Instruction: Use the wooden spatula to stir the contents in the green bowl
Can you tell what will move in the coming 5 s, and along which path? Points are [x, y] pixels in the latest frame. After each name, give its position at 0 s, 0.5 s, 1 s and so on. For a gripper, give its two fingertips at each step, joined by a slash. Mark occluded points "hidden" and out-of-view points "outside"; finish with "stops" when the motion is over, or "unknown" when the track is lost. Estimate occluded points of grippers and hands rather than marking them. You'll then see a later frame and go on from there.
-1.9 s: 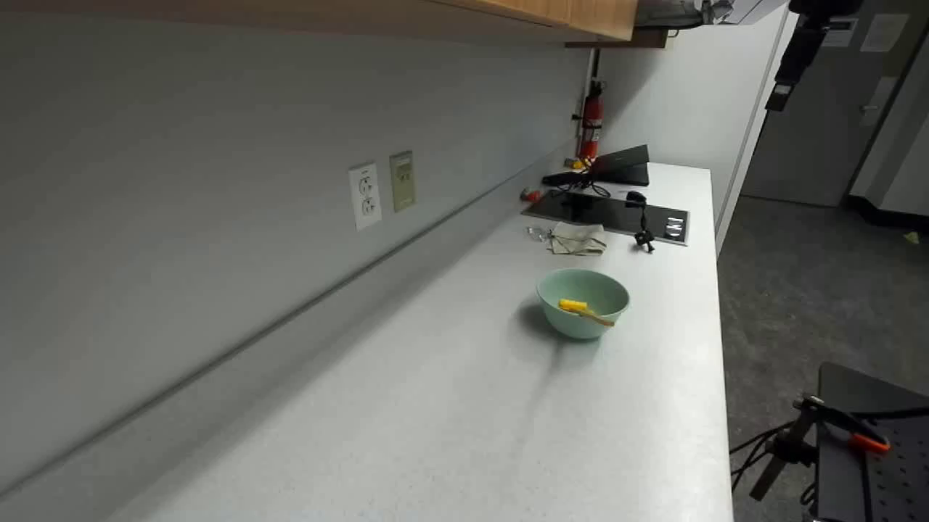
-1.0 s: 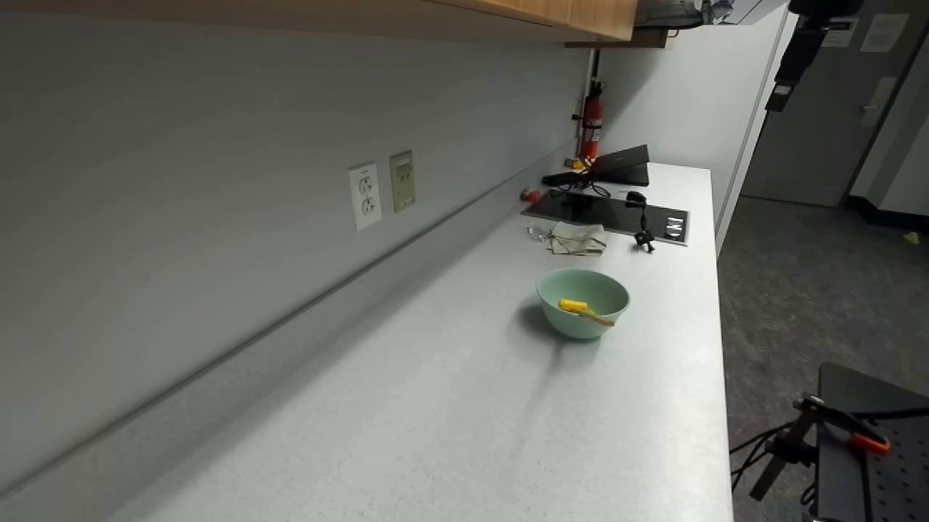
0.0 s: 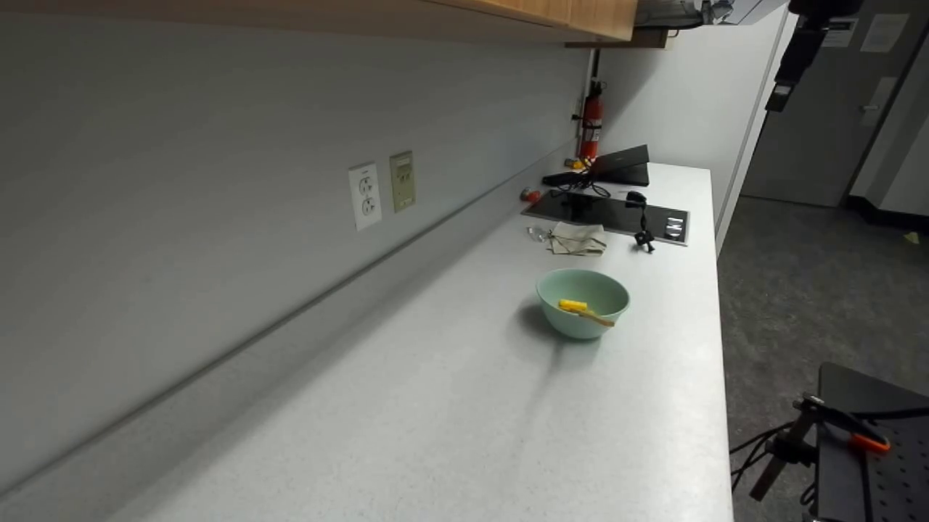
gripper: [786, 91]/[775, 109] [786, 91]/[775, 110] [781, 100]/[772, 119] [763, 134]/[753, 153] [740, 176]/[725, 196] [730, 193]/[713, 213] [730, 204]/[707, 224] [691, 247]/[643, 256] [670, 270]/[613, 272] [668, 289]/[609, 288] [652, 312]/[588, 299]

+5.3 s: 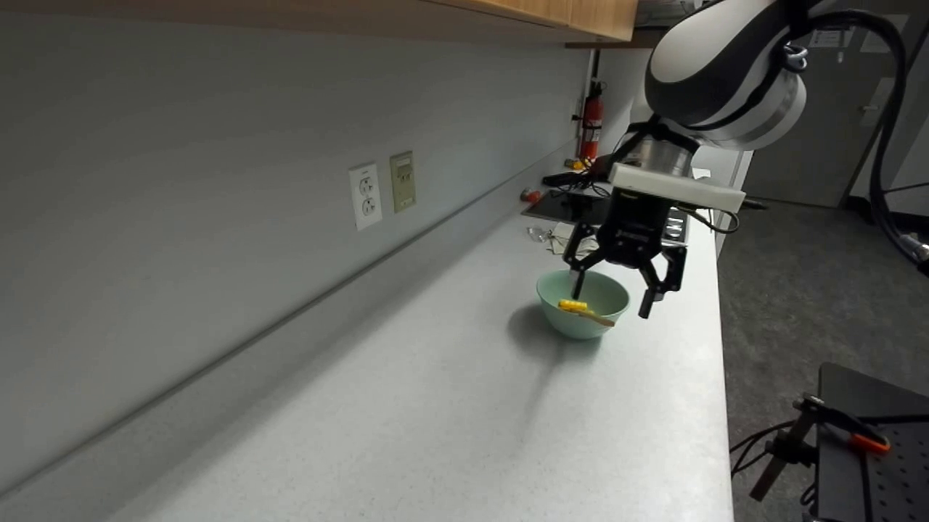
wooden spatula: [586, 316] [586, 316] [586, 316] [585, 314] [580, 306] [574, 291] [581, 277] [581, 280] [582, 283] [585, 285] [591, 283]
gripper: [642, 317]/[579, 300] [628, 333]/[567, 315] [608, 343]/[578, 335] [595, 342]/[590, 341] [585, 327]/[580, 325] [579, 308]/[573, 306] [587, 285]/[581, 283] [601, 303]/[595, 301] [598, 314]/[592, 312] [585, 292]/[579, 290] [599, 302]/[593, 300]

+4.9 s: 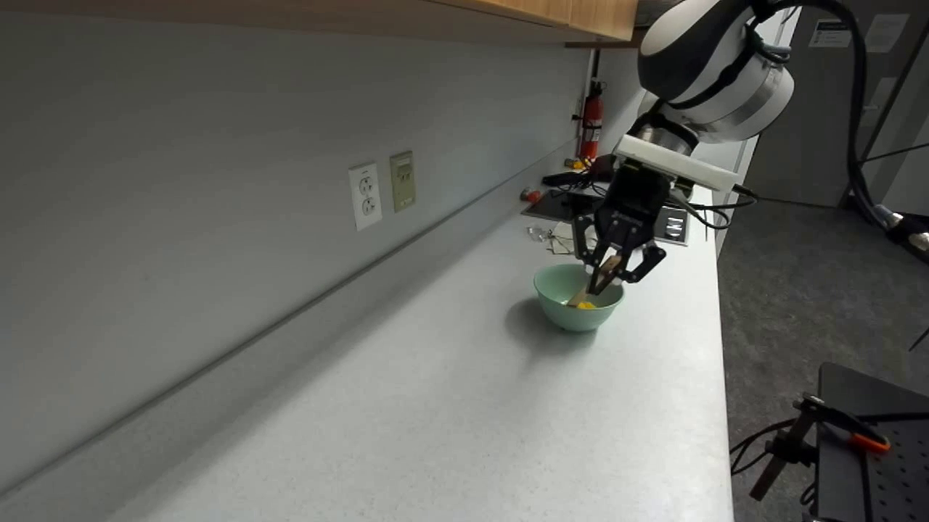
green bowl: [578, 297] [574, 294] [571, 290] [562, 289] [560, 289] [560, 281] stops
wooden spatula: [592, 284] [580, 277] [568, 271] [573, 270] [585, 275] [583, 270] [572, 262] [559, 254] [566, 261] [580, 273] [576, 268]
yellow food pieces: [584, 306] [581, 301] [578, 296] [568, 293] [560, 293] [556, 282] stops
gripper: [597, 299]/[591, 297] [602, 313]/[596, 311] [574, 287]/[569, 284] [573, 280]/[567, 277] [586, 289]/[581, 287] [582, 279]/[578, 276] [572, 270]/[567, 267] [560, 257]/[556, 255] [570, 273]/[565, 271] [585, 291]/[579, 289] [576, 280]/[571, 277]

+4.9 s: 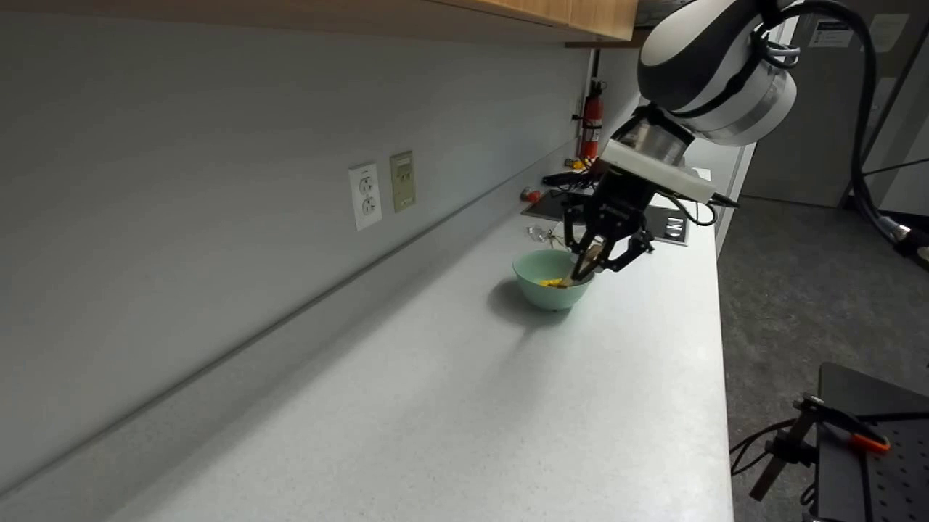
wooden spatula: [579, 270] [568, 263] [560, 257] [558, 254] [560, 252] [562, 250] [568, 257] [577, 262] [566, 249] [572, 253] [577, 264]
gripper: [579, 284]/[574, 281] [569, 272]/[564, 270] [562, 267]/[558, 265] [573, 275]/[569, 273] [588, 275]/[583, 274] [575, 256]/[571, 254] [576, 264]/[572, 263] [585, 273]/[580, 272] [583, 256]/[579, 255] [584, 261]/[580, 259] [586, 278]/[581, 277]

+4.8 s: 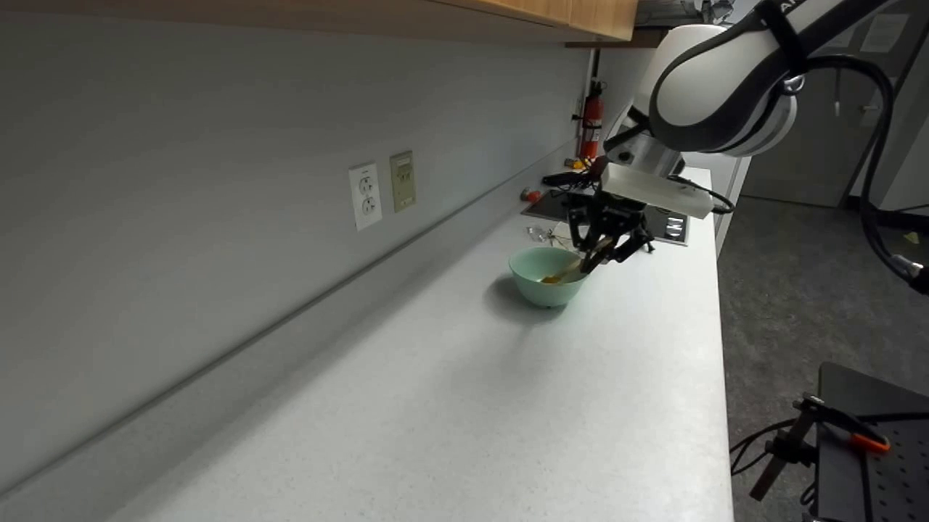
wooden spatula: [578, 264] [575, 264] [566, 259] [568, 262] [569, 263] [565, 263] [560, 268] [556, 272] stops
gripper: [587, 273]/[582, 272] [578, 275]/[573, 273] [568, 267]/[563, 265] [572, 274]/[567, 272] [578, 271]/[574, 270] [577, 270]/[572, 268] [563, 280]/[558, 277] [560, 272]/[556, 270] [563, 265]/[549, 257] [584, 262]/[541, 236] [624, 242]/[573, 217]

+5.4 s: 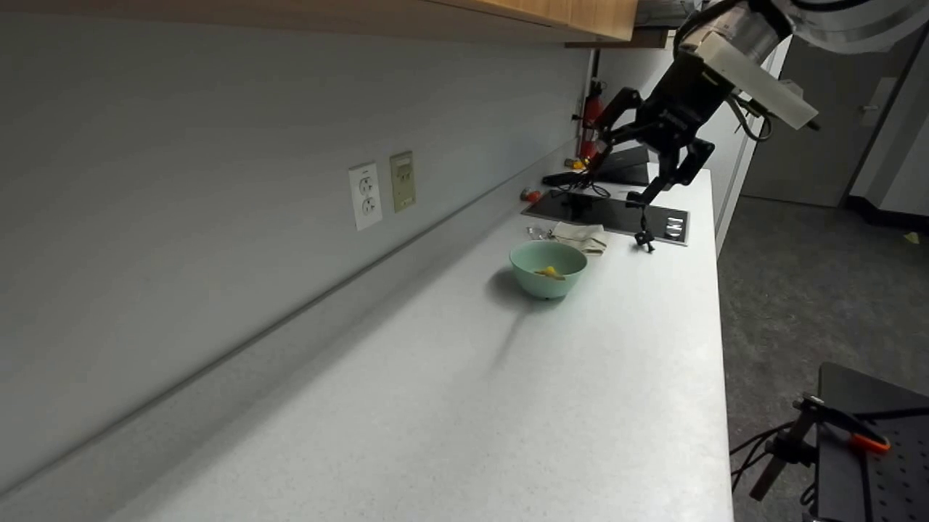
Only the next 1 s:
gripper: [642, 202]/[594, 173] [652, 164]/[607, 130] [665, 147]/[622, 111]

